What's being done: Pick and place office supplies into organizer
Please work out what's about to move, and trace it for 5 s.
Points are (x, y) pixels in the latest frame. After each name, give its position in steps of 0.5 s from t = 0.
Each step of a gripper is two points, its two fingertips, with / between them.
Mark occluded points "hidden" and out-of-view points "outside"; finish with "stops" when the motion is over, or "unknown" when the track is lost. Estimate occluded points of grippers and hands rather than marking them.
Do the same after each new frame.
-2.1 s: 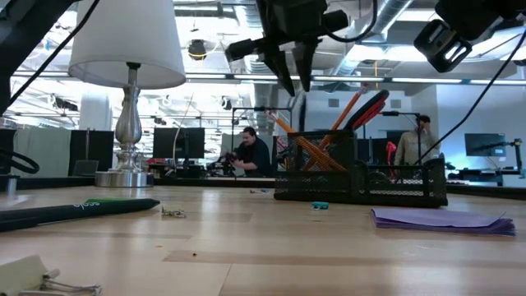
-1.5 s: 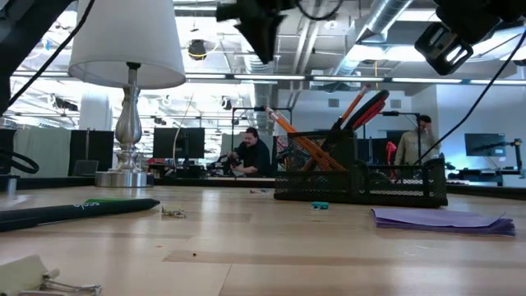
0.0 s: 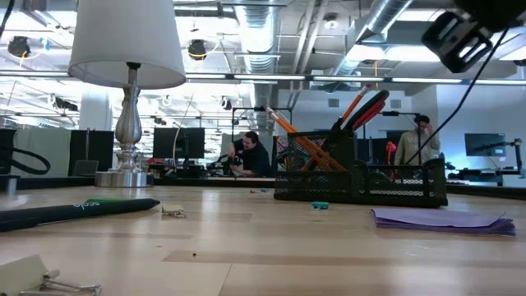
black pen with white logo: (66, 214) (66, 214) (66, 214) (68, 214) (70, 214) (114, 210) (165, 205) (204, 151) (234, 68) (244, 59) (263, 75)
robot's left gripper: outside (137, 89)/(142, 83) (98, 94)/(102, 82) outside (6, 202)/(3, 196) (55, 225)/(55, 222) (128, 237)/(134, 237) (176, 165)/(177, 164) (226, 50)/(226, 49) (224, 32)/(224, 32) (254, 61)/(253, 61)
robot's right gripper: outside outside/(389, 9) (363, 28)/(356, 45) (367, 45)/(361, 60) (367, 45)/(361, 60) (367, 45)/(361, 60) (367, 45)/(361, 60) (364, 28)/(358, 45) outside outside outside

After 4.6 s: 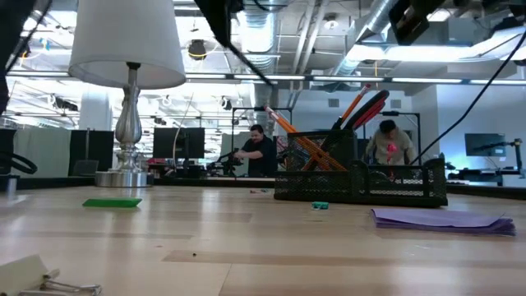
black pen with white logo: (245, 60) (268, 79) (289, 98) (292, 118) (295, 123) (296, 130) (296, 140) (299, 146) (299, 149) stops
red and black scissors: (352, 132) (352, 132) (352, 132) (352, 132) (352, 132) (352, 132) (350, 133) (339, 133) stops
robot's left gripper: (224, 43)/(224, 43) (255, 63)/(254, 62) (266, 80)/(265, 80) (267, 94)/(266, 94) (269, 94)/(268, 94) (278, 94)/(276, 95) (272, 106)/(270, 106) (283, 106)/(278, 107) (293, 101)/(284, 105) (268, 67)/(263, 71) outside

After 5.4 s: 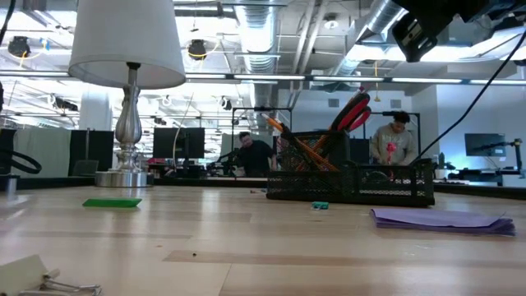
robot's left gripper: outside outside (204, 6)/(200, 3) (219, 1)/outside (227, 0)/outside outside outside outside outside outside outside

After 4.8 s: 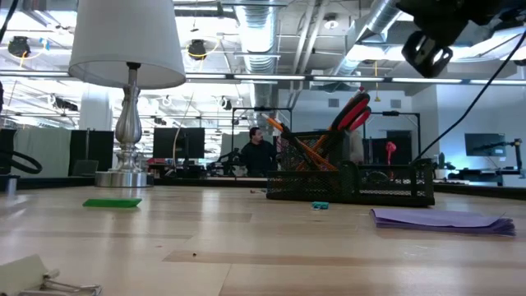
robot's left gripper: outside outside (170, 89)/(178, 90) (221, 141)/(228, 140) (225, 148)/(230, 146) (235, 145)/(238, 144) (254, 176)/(257, 180) (257, 191)/(261, 196) (245, 203)/(251, 205) (245, 206)/(246, 206) (248, 191)/(249, 191)
robot's right gripper: outside/(402, 5) outside outside outside (348, 54)/(345, 63) (327, 71)/(327, 77) outside/(352, 7) (368, 0)/(361, 14) outside outside outside

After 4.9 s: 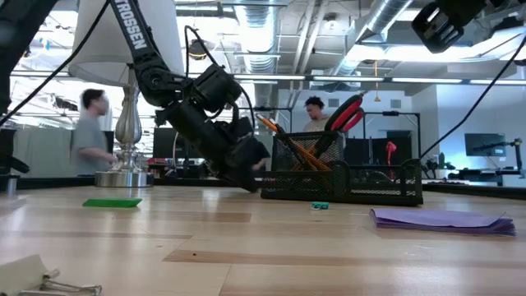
small pink binder clip: hidden hidden (198, 188) (198, 188) (198, 188) (201, 189) (210, 189) hidden hidden hidden hidden
robot's left gripper: (249, 196)/(250, 196) (235, 177)/(235, 177) (216, 177)/(217, 178) (193, 180)/(201, 185) (189, 192)/(197, 195) (191, 197)/(194, 198) (217, 188)/(218, 188) (253, 154)/(254, 153) (276, 131)/(277, 130) (297, 154)/(299, 153) (290, 164)/(296, 162)
robot's right gripper: outside outside outside outside/(394, 3) outside/(392, 5) outside/(391, 5) outside/(391, 5) outside/(392, 6) outside/(392, 6) outside outside

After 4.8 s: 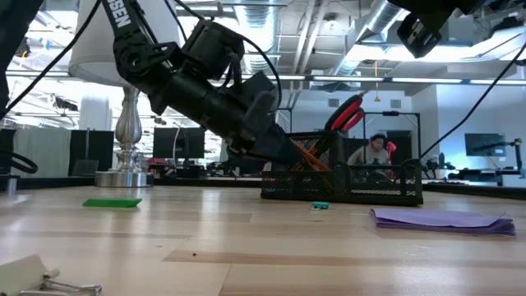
black pen with white logo: (297, 154) (297, 154) (297, 154) (297, 154) (297, 154) (297, 154) (297, 154) (311, 156) (316, 156) stops
black pen: (312, 154) (312, 154) (312, 154) (312, 154) (312, 154) (312, 154) (312, 154) (327, 154) (332, 155) stops
black mesh desk organizer: (341, 171) (341, 171) (341, 171) (341, 171) (341, 171) (341, 171) (341, 171) (357, 171) (363, 171) stops
red and black scissors: (332, 135) (332, 135) (332, 135) (332, 135) (332, 135) (332, 135) (332, 135) (347, 134) (353, 134) stops
small blue binder clip: hidden hidden hidden hidden hidden hidden hidden (270, 191) (272, 191) (258, 192) (245, 193)
robot's left gripper: (296, 157)/(299, 155) (291, 149)/(297, 145) (233, 149)/(239, 151) (260, 174)/(267, 176) (262, 174)/(269, 175) (257, 176)/(266, 175) (257, 176)/(267, 173) (273, 194)/(283, 193) (273, 204)/(273, 204) (263, 198)/(263, 198) (253, 186)/(253, 186)
robot's right gripper: outside outside outside/(393, 7) outside/(392, 5) outside/(392, 7) outside/(391, 3) outside outside/(368, 2) outside/(384, 13) outside outside

